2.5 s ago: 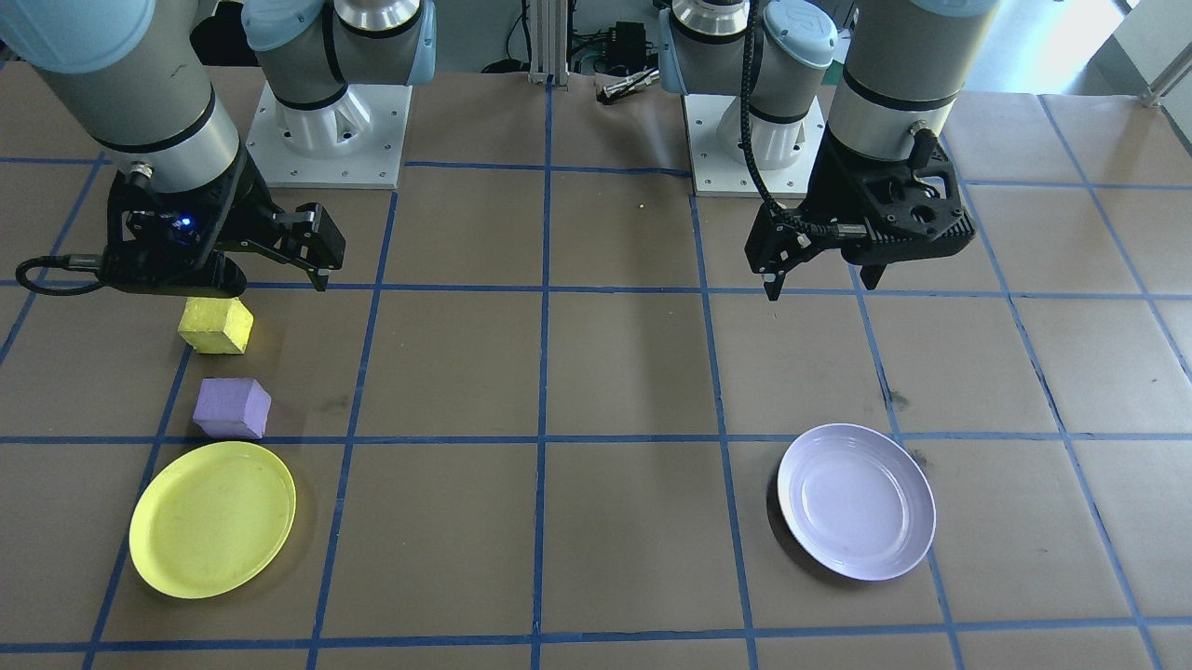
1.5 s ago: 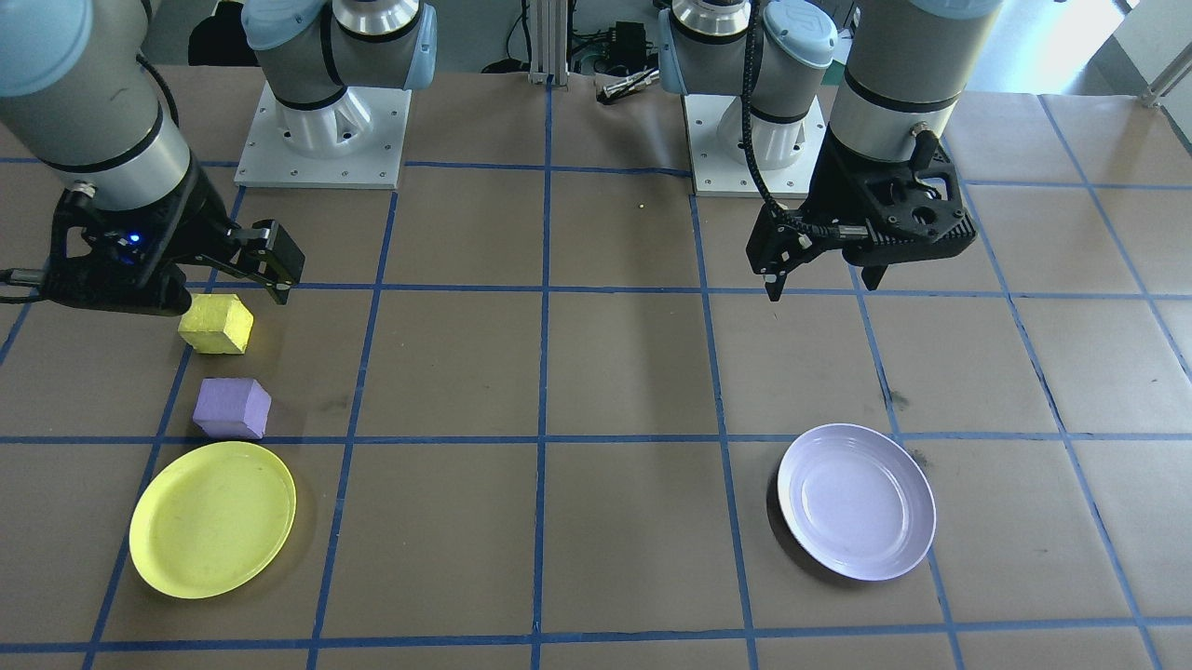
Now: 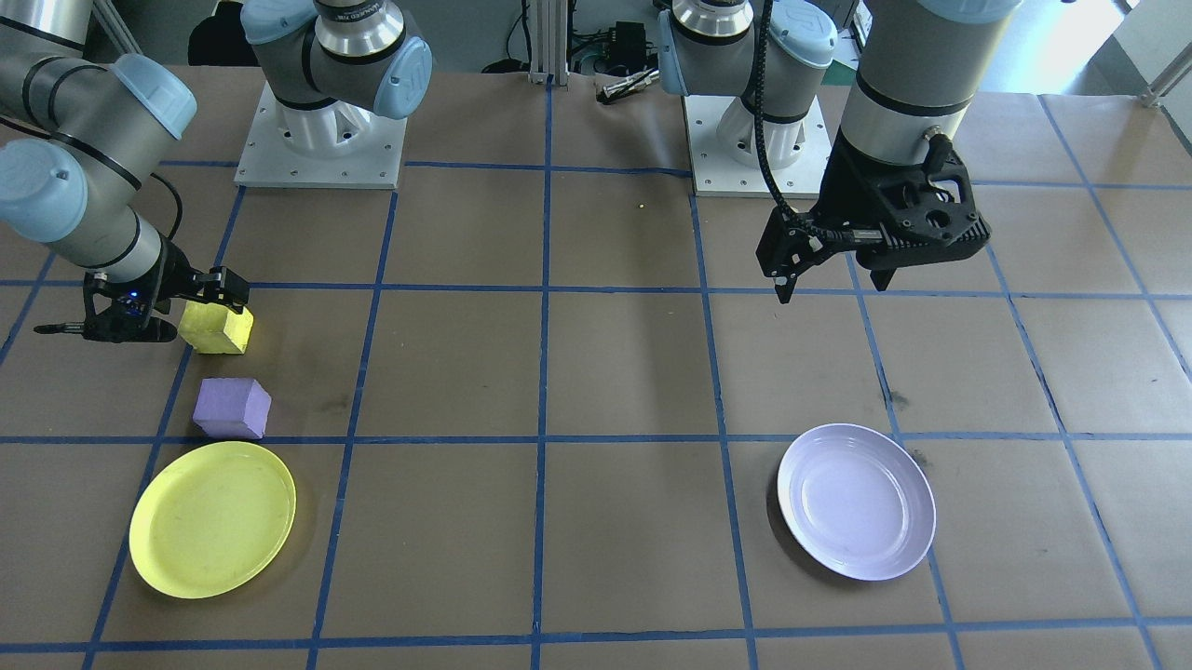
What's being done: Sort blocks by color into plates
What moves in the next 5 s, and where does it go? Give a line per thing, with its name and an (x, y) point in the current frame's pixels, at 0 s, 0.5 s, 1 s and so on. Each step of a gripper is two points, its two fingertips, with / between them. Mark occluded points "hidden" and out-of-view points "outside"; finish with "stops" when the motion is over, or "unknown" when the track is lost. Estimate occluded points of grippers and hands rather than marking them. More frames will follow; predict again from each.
yellow block: (216, 326) (192, 327) (168, 329) (157, 368) (158, 442) (198, 480) (216, 497) stops
purple block: (231, 408) (231, 408) (231, 408) (231, 408) (231, 408) (231, 408) (231, 408) (231, 408) (234, 405) (245, 398) (255, 390)
left gripper: (242, 309)/(201, 326) (218, 313)/(177, 328) (194, 318)/(153, 330) (185, 360)/(144, 372) (191, 437)/(150, 448) (226, 473)/(188, 485) (245, 468)/(206, 480) (251, 428)/(207, 438) (258, 398)/(213, 408) (269, 389)/(226, 402) (279, 381)/(240, 396)

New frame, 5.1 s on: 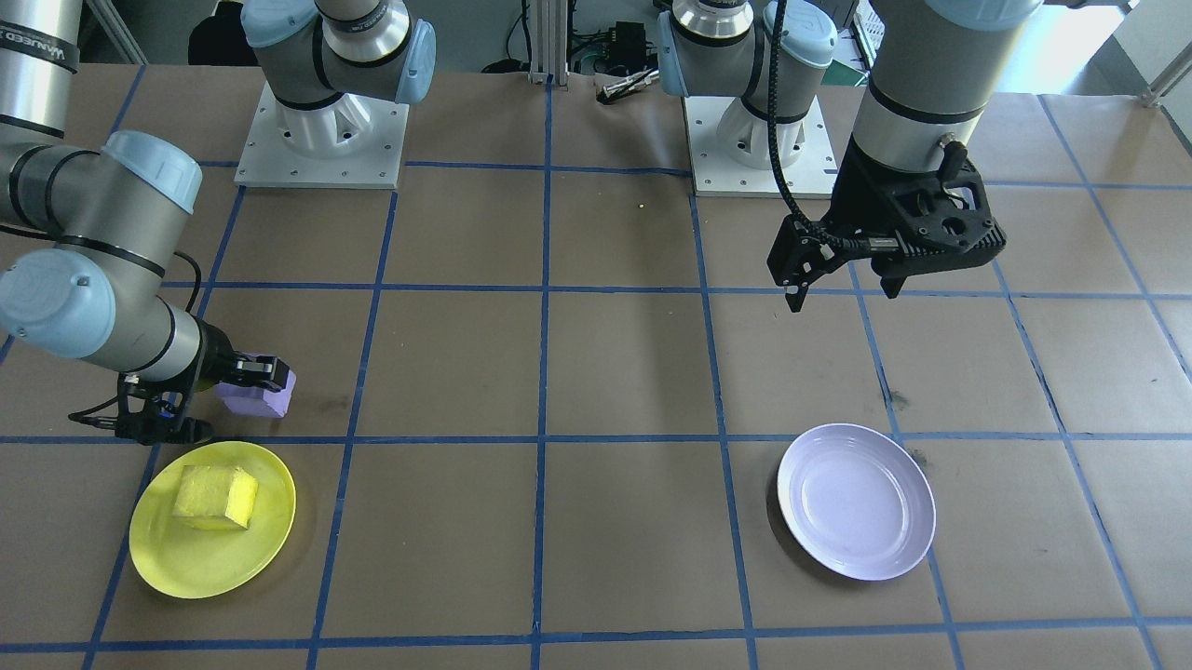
purple block: (257, 389) (433, 374) (540, 366) (603, 361) (610, 363) stops
left gripper: (281, 380)/(242, 395) (458, 365)/(412, 377) (567, 360)/(515, 367) (628, 358)/(573, 360) (625, 354)/(566, 358) (505, 322)/(429, 324) (361, 284)/(266, 282) (356, 267)/(262, 261) (351, 251)/(259, 240) (346, 244)/(254, 231) (342, 244)/(249, 231)
right gripper: (793, 311)/(892, 298) (795, 312)/(894, 298) (794, 312)/(892, 298) (790, 313)/(886, 300) (777, 322)/(870, 307) (704, 334)/(784, 328) (618, 347)/(684, 352) (602, 357)/(666, 361) (586, 368)/(648, 370) stops

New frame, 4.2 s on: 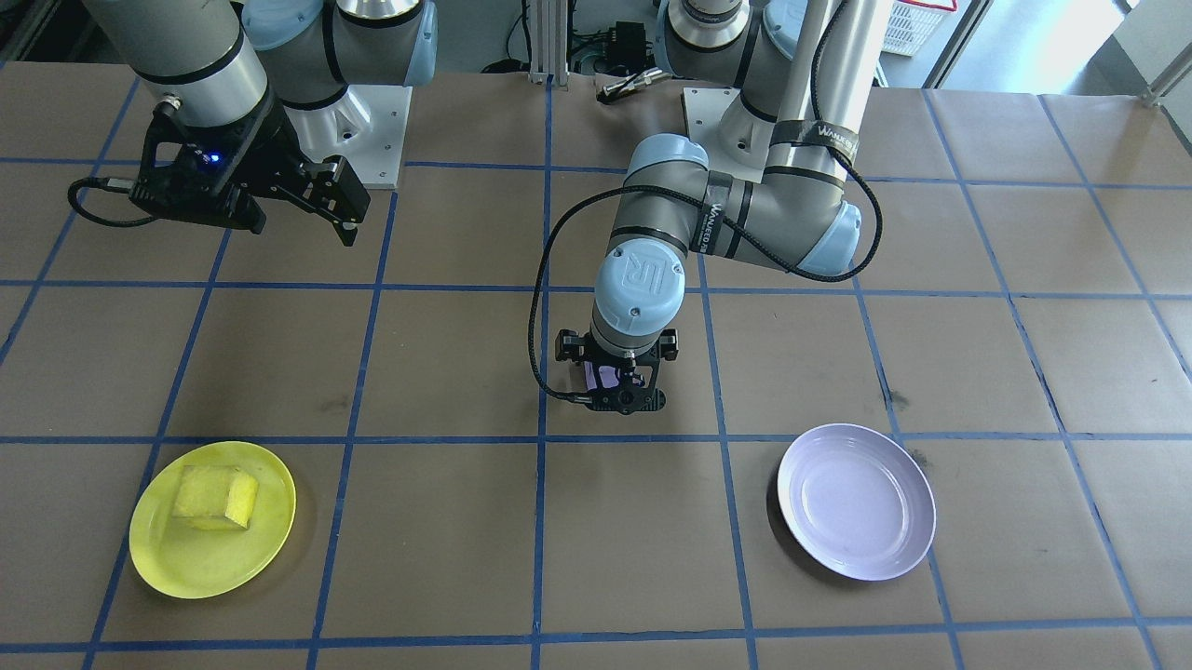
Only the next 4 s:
purple block: (611, 363) (613, 360) (616, 358) (720, 392) (808, 441) (855, 494) (875, 521) stops
right gripper: (579, 372)/(641, 374) (585, 366)/(642, 367) (591, 359)/(642, 361) (695, 385)/(750, 393) (784, 429)/(839, 442) (834, 480)/(883, 496) (856, 488)/(914, 507) (854, 459)/(931, 478) (834, 385)/(926, 387)

